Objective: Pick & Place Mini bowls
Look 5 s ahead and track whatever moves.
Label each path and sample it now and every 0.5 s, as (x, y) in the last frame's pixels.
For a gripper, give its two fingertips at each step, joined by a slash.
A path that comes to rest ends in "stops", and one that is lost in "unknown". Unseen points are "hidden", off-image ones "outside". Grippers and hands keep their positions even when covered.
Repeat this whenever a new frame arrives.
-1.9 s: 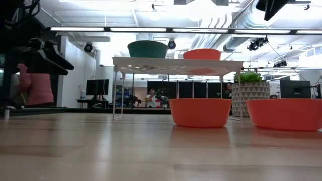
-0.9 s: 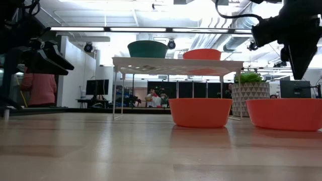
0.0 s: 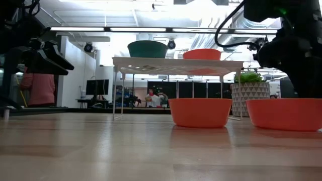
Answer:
orange bowl: (287, 115) (284, 115) (280, 115) (281, 105) (283, 90) (261, 41) (238, 11) (221, 22) (205, 33) (199, 39) (200, 41)
robot's right gripper: (309, 105)/(321, 105) (305, 113)/(317, 112) (302, 114)/(311, 114) (308, 120)/(310, 120) (304, 104)/(304, 104) (279, 34)/(279, 34) (240, 17)/(240, 17) (219, 28)/(219, 28) (208, 40)/(208, 40) (211, 45)/(211, 45) (211, 48)/(211, 48)

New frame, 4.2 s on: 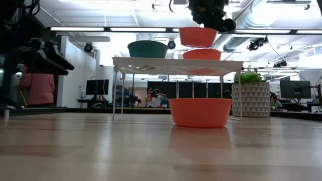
orange bowl: (198, 37) (199, 40) (200, 42) (202, 46) (202, 46) (203, 53) (203, 53) (203, 53) (203, 50) stops
robot's right gripper: (207, 43)/(207, 43) (211, 45)/(211, 45) (211, 48)/(211, 48) (213, 52)/(213, 52) (213, 52)/(213, 52) (210, 51)/(215, 53) (211, 44)/(217, 47) (213, 46)/(216, 47) (213, 50)/(214, 51) (212, 48)/(212, 48) (211, 47)/(212, 48)

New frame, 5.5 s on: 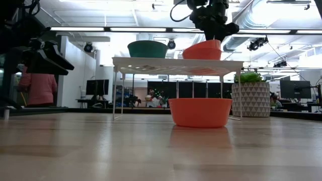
robot's right gripper: (209, 48)/(215, 50) (213, 49)/(217, 51) (208, 53)/(208, 53) (208, 57)/(209, 57) (204, 53)/(207, 55) (213, 32)/(218, 37) (230, 10)/(226, 20) (235, 13)/(220, 23) (205, 52)/(193, 60) (193, 86)/(192, 89) (183, 116)/(193, 116)

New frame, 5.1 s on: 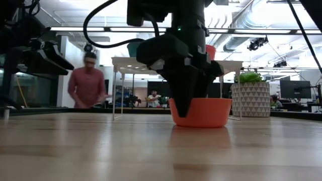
orange bowl: (200, 113) (201, 113) (206, 104) (202, 39) (201, 14) (192, 20) (188, 31) (190, 36) (201, 34) (209, 34) (198, 40)
robot's right gripper: (183, 117)/(193, 117) (188, 117)/(190, 117) (193, 103)/(193, 103) (191, 26)/(191, 26) outside (183, 10)/(183, 10) (181, 22)/(181, 22) (183, 31)/(183, 31) (210, 33)/(210, 33) (217, 31)/(217, 31) (208, 39)/(208, 39)

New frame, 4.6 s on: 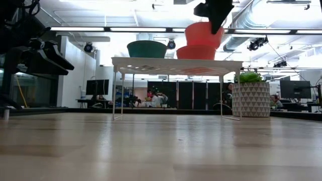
orange bowl: (204, 36) (196, 41) (196, 43) (196, 44) (196, 45) (196, 45) (196, 46) (196, 47) (196, 49) stops
robot's right gripper: (214, 34)/(214, 34) (207, 40)/(207, 40) (206, 43)/(206, 43) (207, 42)/(202, 43) (206, 35)/(199, 37) (206, 31)/(204, 32) (205, 33)/(205, 33) (201, 39)/(201, 39) (198, 37)/(198, 37) (195, 37)/(195, 37) (218, 18)/(218, 18)

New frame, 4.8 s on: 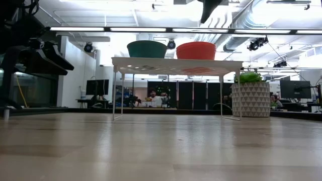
dark green bowl: hidden hidden hidden hidden hidden hidden hidden hidden hidden (295, 35) (225, 15)
robot's right gripper: (202, 24)/(202, 24) (234, 2)/(234, 2) (295, 15)/(295, 15) outside outside outside outside outside outside (282, 35)/(282, 35) (213, 1)/(213, 2)

